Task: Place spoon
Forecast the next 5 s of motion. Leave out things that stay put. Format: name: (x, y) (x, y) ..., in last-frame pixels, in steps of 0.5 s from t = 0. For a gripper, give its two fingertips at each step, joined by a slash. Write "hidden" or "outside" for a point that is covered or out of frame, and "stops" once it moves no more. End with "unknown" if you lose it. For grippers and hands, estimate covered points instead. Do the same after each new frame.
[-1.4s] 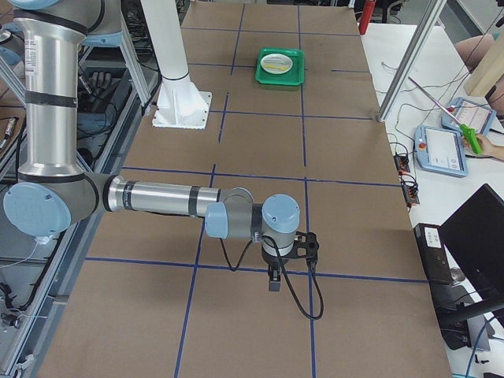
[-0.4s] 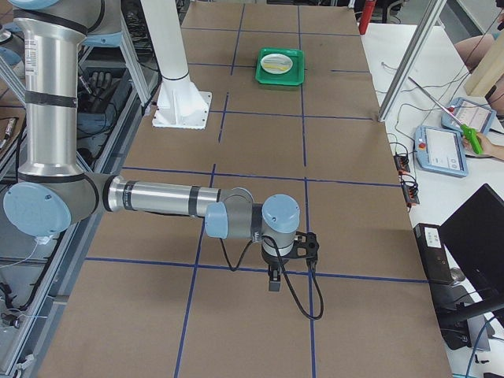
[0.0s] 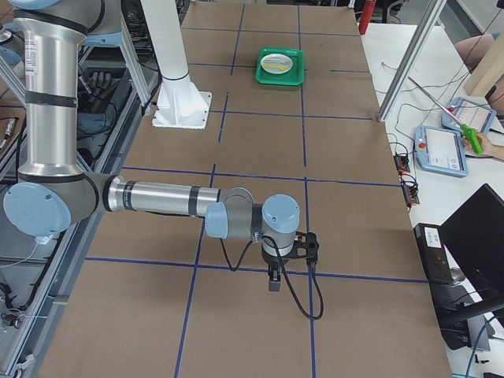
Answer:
right gripper: outside outside outside (284, 61)/(284, 59) (281, 65)/(281, 62) (277, 68)/(277, 65) (275, 70)/(275, 67) (275, 69)/(275, 67) (276, 68)/(276, 67) (278, 69)/(278, 67) (277, 73)/(277, 72)

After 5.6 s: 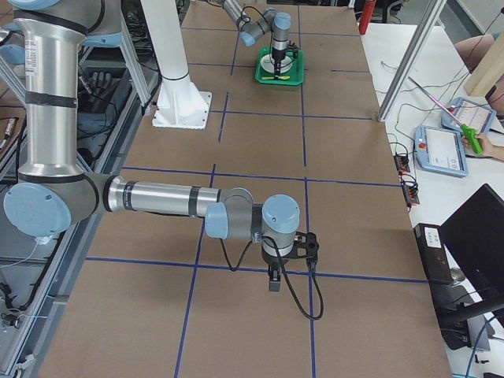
right gripper: (276, 80)/(276, 78) (281, 73)/(281, 71) (291, 57)/(291, 55) (300, 43)/(300, 41) outside outside outside outside outside outside outside

